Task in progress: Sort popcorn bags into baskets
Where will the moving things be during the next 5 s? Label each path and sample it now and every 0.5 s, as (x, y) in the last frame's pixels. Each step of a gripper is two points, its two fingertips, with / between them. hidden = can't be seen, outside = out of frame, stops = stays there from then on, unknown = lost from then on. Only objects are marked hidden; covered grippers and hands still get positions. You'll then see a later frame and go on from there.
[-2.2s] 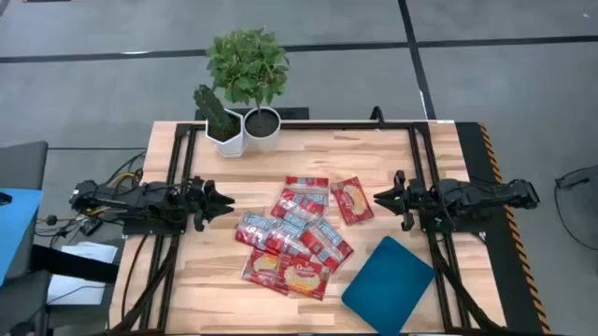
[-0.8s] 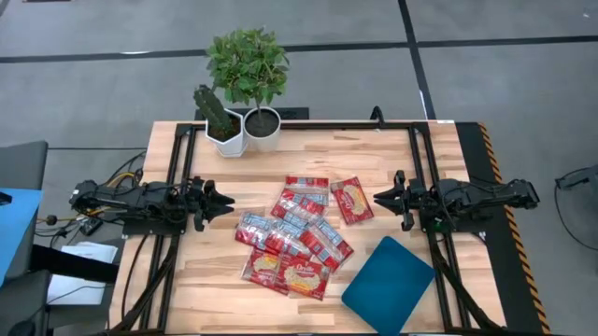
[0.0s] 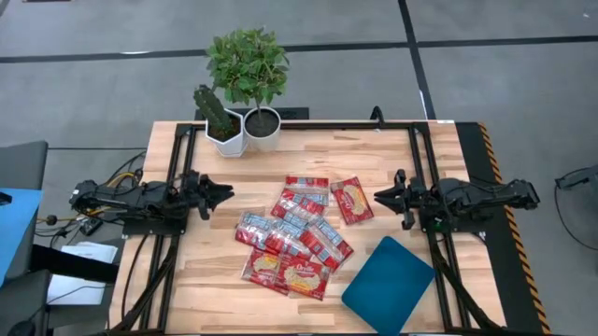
red popcorn bag, logo side up: (351, 201) (351, 201) (351, 201) (351, 201) (351, 201) (351, 199) (354, 200) (369, 222) (387, 267) (387, 295) (381, 299)
robot's left gripper: (233, 186)/(233, 192) (226, 172)/(226, 172) (225, 167)/(222, 166) (225, 168)/(224, 168) (227, 171)/(227, 172) stops
robot's right gripper: (376, 199)/(375, 194) (385, 188)/(382, 186) (375, 186)/(376, 183) (359, 205)/(371, 195) (352, 199)/(366, 192) (355, 201)/(358, 200) (357, 192)/(357, 192) (369, 213)/(369, 213) (395, 268)/(395, 268) (387, 291)/(387, 290) (379, 300)/(380, 296)

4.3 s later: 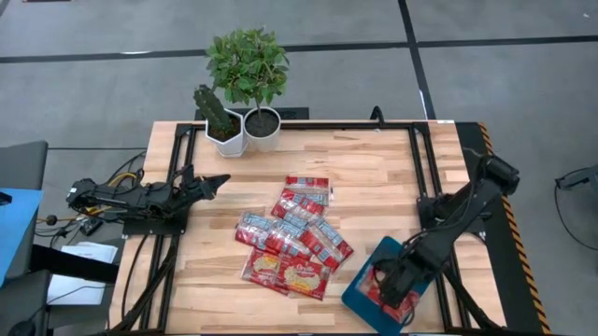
red popcorn bag, logo side up: (389, 293) (383, 297) (378, 302) (374, 305) stops
red and blue popcorn bag: (326, 245) (326, 245) (326, 245) (326, 245) (326, 245) (326, 245) (325, 245) (326, 228) (351, 239) (376, 250) (385, 260)
robot's right gripper: (392, 286)/(392, 285) (381, 296)/(382, 294) (377, 303)/(380, 295) (376, 275)/(382, 261) (345, 241)/(350, 229) (328, 244)/(334, 233) (332, 239)/(332, 238) (329, 219)/(329, 219) (346, 213)/(346, 213) (384, 242)/(384, 242) (404, 265)/(404, 265)

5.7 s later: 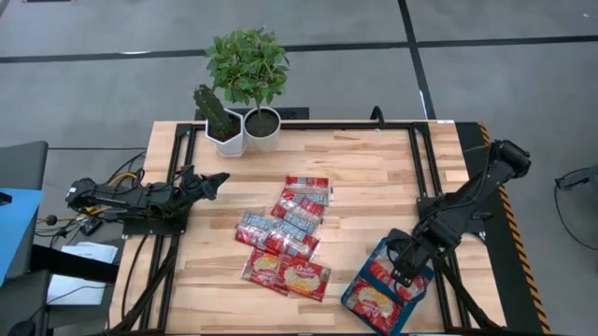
red and blue popcorn bag: (298, 210) (298, 210) (298, 210) (298, 210) (297, 209) (294, 208) (301, 200) (322, 205) (351, 228) (382, 262) (386, 267)
robot's right gripper: (403, 268)/(403, 268) (403, 266)/(406, 262) (385, 261)/(391, 251) (337, 215)/(341, 205) (304, 215)/(307, 205) (305, 216)/(307, 208) (310, 209)/(310, 209) (322, 197)/(322, 197) (363, 232)/(363, 232) (399, 267)/(399, 267) (404, 276)/(404, 276)

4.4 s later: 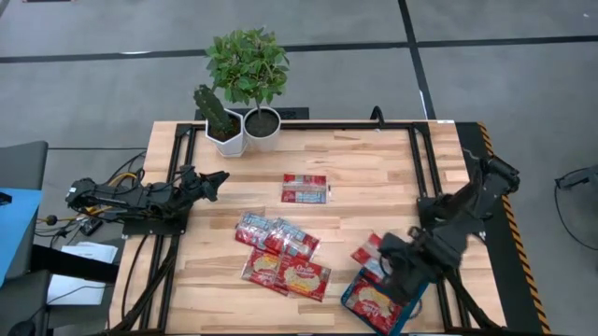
red and blue popcorn bag: (381, 261) (385, 266) (389, 271) stops
red and blue popcorn bag: (305, 189) (305, 189) (305, 189) (305, 189) (305, 189) (305, 189) (304, 187) (302, 186) (307, 185) (311, 184) (337, 225)
robot's right gripper: (394, 262)/(394, 262) (404, 276)/(405, 276) (400, 275)/(401, 273) (397, 278)/(400, 270) (372, 251)/(374, 238) (327, 208)/(327, 196) (306, 197)/(307, 185) (304, 193)/(305, 186) (306, 190)/(306, 190) (310, 187)/(310, 187) (341, 227)/(341, 227)

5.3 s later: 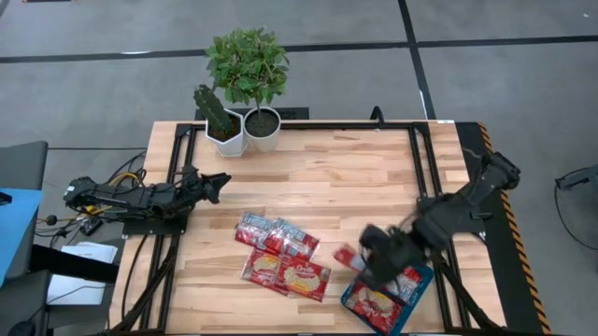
red and blue popcorn bag: (361, 264) (372, 301) stops
red popcorn bag, logo side up: (303, 278) (303, 278) (303, 278) (303, 278) (303, 278) (303, 278) (303, 278) (303, 278) (306, 277) (310, 276) (315, 274)
robot's right gripper: (365, 266)/(365, 266) (376, 308)/(376, 308) (384, 311)/(384, 311) (377, 305)/(378, 305) (376, 310)/(381, 305) (323, 275)/(326, 268) (306, 255)/(309, 248) (304, 271)/(306, 264) (310, 270)/(311, 265) (316, 264)/(316, 264) (317, 263)/(318, 258)

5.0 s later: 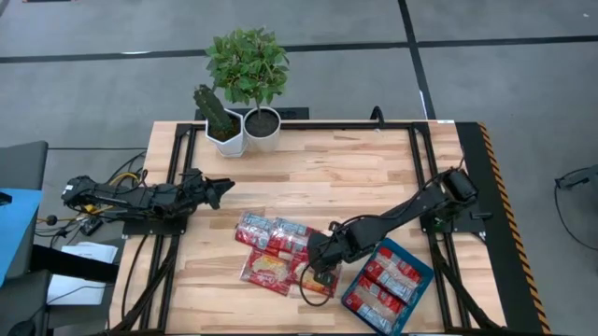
red popcorn bag, logo side up: (315, 274) (314, 274) (315, 272) (307, 272) (312, 272) (334, 266) (375, 256) (393, 271) stops
robot's right gripper: (317, 263)/(318, 258) (318, 274)/(324, 258) (323, 267)/(324, 266) (313, 266)/(313, 266) (316, 269)/(316, 268) (345, 246)/(345, 246) (389, 250)/(389, 250) (405, 270)/(405, 270) (406, 270)/(407, 269) (400, 272)/(409, 264) (339, 247)/(343, 238)

